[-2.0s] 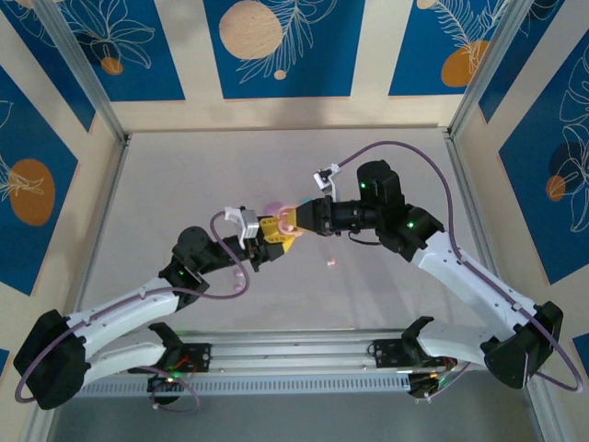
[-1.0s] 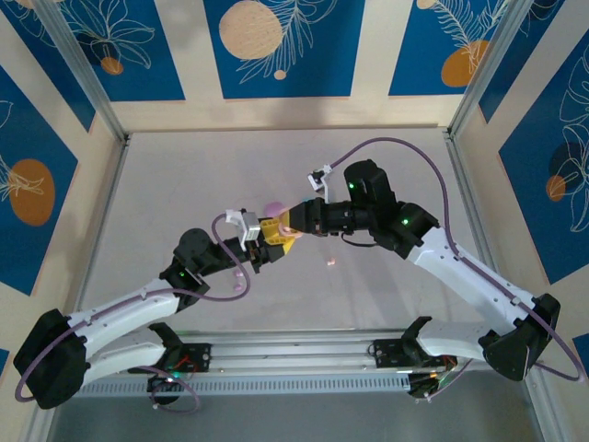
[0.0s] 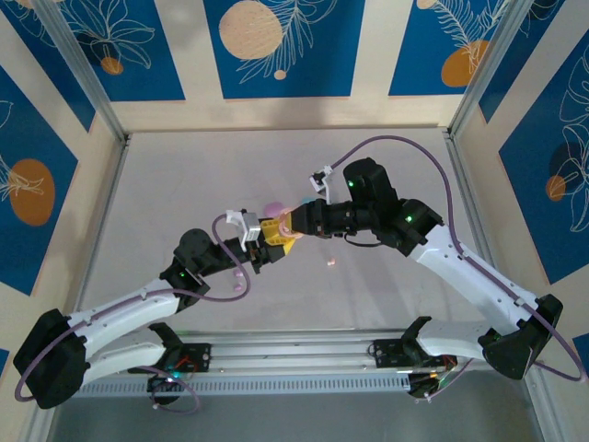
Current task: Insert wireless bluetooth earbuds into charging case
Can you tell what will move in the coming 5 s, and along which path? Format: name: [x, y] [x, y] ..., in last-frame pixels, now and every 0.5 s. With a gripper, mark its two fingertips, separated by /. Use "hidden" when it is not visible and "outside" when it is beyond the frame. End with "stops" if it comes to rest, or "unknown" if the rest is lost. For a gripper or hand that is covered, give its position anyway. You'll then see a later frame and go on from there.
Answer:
robot's right gripper: [290, 213]/[296, 214] [295, 213]/[302, 214] [358, 205]/[366, 209] [344, 255]/[352, 259] [339, 256]/[346, 260] [336, 253]/[342, 257] [332, 250]/[339, 253] [328, 249]/[335, 252] [326, 251]/[331, 252] [332, 227]/[337, 228] [327, 199]/[332, 199]

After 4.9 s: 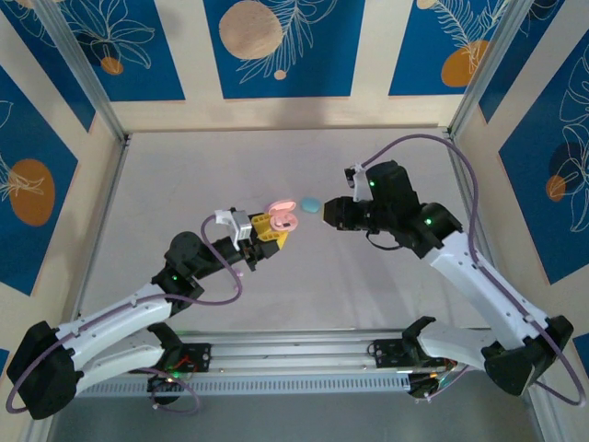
pink charging case: [283, 216] [286, 220] [287, 222] [288, 223] [288, 223] [288, 223] [289, 222] [290, 225] stops
pink earbud: [277, 221] [280, 225] [281, 227] [282, 227] [282, 227] [282, 227] [282, 228] [283, 229] [285, 230] [285, 231] hidden
robot's left gripper: [280, 219]/[285, 228] [283, 223]/[287, 232] [284, 225]/[288, 234] stops
robot's right gripper: [331, 202]/[336, 202] [307, 208]/[312, 206] [303, 207]/[308, 205] [301, 208]/[306, 206] [300, 209]/[305, 206] [298, 212]/[303, 209] [296, 215]/[305, 209] [307, 208]/[319, 202] [314, 191]/[327, 193] [301, 201]/[313, 204] [297, 216]/[306, 221]

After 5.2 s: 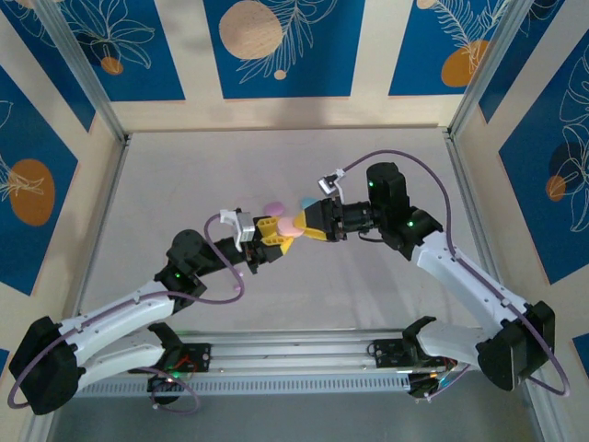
pink charging case: [291, 227] [290, 227] [290, 227] [309, 229] [332, 231] [336, 223] [331, 215] stops
robot's left gripper: [287, 224]/[291, 234] [287, 224]/[291, 233] [287, 224]/[292, 234] [282, 220]/[292, 238] [267, 206]/[287, 228] [259, 209]/[286, 230] [252, 212]/[282, 227] [251, 212]/[281, 227] [239, 210]/[270, 219] [217, 226]/[246, 222] [215, 228]/[244, 223]
robot's right gripper: [295, 212]/[301, 219] [291, 211]/[293, 218] [291, 213]/[293, 217] [315, 201]/[317, 206] [353, 223]/[356, 229] [346, 217]/[349, 222] [337, 206]/[342, 212] [342, 209]/[352, 217] [326, 193]/[339, 197] [283, 183]/[296, 183] [270, 195]/[282, 195]

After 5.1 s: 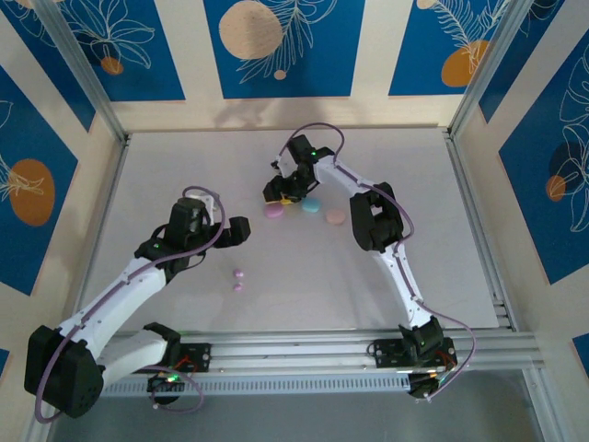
purple charging case: [274, 210] hidden hidden hidden [291, 225] [297, 226] [297, 225] [295, 224] [296, 221] [297, 217] [295, 222]
robot's left gripper: [215, 228]/[244, 224] [215, 229]/[244, 224] [214, 229]/[243, 224] [214, 227]/[242, 223] [241, 212]/[260, 214] [277, 211]/[290, 218] [294, 221]/[303, 230] [293, 220]/[299, 224] [289, 216]/[294, 217] [291, 211]/[295, 211] [292, 212]/[296, 212]
robot's right gripper: [271, 198]/[283, 198] [269, 212]/[282, 210] [269, 217]/[281, 209] [278, 222]/[286, 216] [292, 221]/[300, 209] [299, 222]/[308, 210] [298, 221]/[306, 208] [297, 221]/[306, 208] [299, 224]/[312, 206] [305, 216]/[319, 198] [302, 216]/[314, 199]

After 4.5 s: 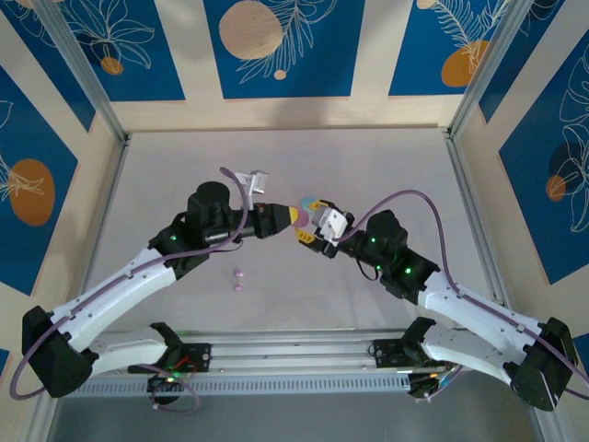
purple charging case: [297, 217] [295, 222] [293, 226] [291, 230] [289, 233] [288, 236] [286, 239] [287, 239] [287, 237] stops
robot's left gripper: [291, 211]/[295, 211] [292, 212]/[296, 212] [286, 210]/[296, 213] [276, 221]/[285, 240] [282, 227]/[288, 246] [284, 232]/[288, 250] [285, 235]/[289, 250] [285, 237]/[288, 249] [285, 237]/[288, 249] [286, 236]/[289, 247] [287, 231]/[290, 242]
robot's right gripper: [305, 216]/[318, 198] [302, 216]/[314, 199] [304, 212]/[311, 200] [296, 229]/[297, 218] [292, 236]/[293, 225] [293, 238]/[294, 226] [292, 239]/[293, 227] [292, 239]/[293, 227] [292, 239]/[293, 227] [294, 238]/[296, 222] [293, 234]/[297, 219]

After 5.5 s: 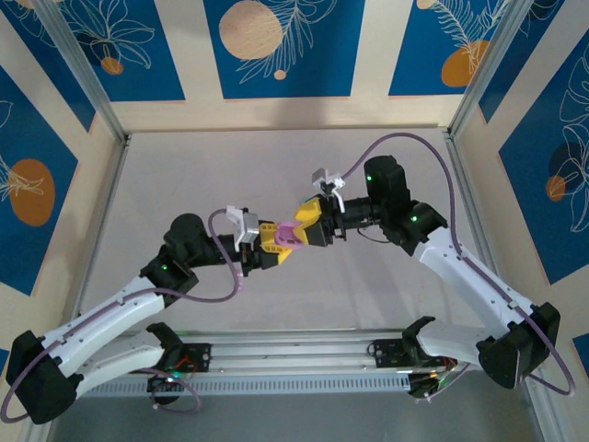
purple charging case: [289, 235] [286, 229] [279, 225] [277, 220] stops
robot's left gripper: [288, 234]/[290, 245] [283, 229]/[287, 240] [274, 221]/[279, 231] [273, 217]/[278, 228] [274, 213]/[280, 225] stops
robot's right gripper: [294, 219]/[299, 206] [294, 208]/[301, 196] [307, 196]/[319, 183] [293, 184]/[303, 182] [278, 199]/[282, 205] [278, 201]/[280, 204] stops

